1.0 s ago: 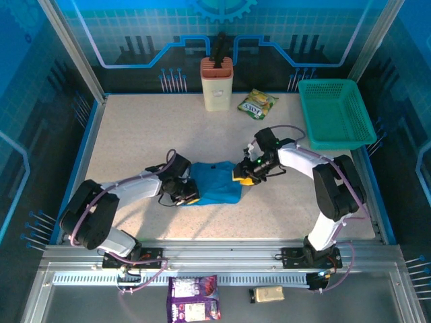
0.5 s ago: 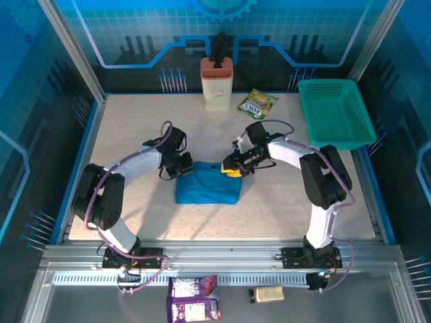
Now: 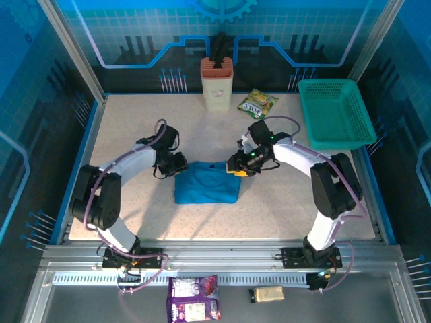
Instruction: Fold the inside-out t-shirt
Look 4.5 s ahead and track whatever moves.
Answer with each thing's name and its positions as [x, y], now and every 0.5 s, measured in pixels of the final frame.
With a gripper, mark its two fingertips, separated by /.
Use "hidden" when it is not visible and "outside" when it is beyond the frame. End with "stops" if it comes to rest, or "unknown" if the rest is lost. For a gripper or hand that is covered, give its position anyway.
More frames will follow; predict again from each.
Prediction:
folded blue t-shirt: [207, 183] [207, 183] [207, 183] [205, 175] [178, 147] [150, 130] [137, 128] stops
robot's left gripper: [179, 171]/[185, 169] [172, 184]/[181, 179] [174, 190]/[182, 186] [178, 176]/[179, 176] [154, 143]/[154, 143] [121, 132]/[122, 131] [107, 134]/[111, 132] [101, 134]/[119, 124] [129, 163]/[150, 155] [133, 153]/[155, 149]
robot's right gripper: [228, 172]/[235, 174] [236, 175]/[243, 177] [238, 174]/[245, 176] [239, 174]/[246, 176] [245, 173]/[252, 176] [247, 171]/[254, 173] [247, 170]/[254, 172] [265, 155]/[286, 159] [282, 157]/[305, 158] [280, 157]/[303, 155]

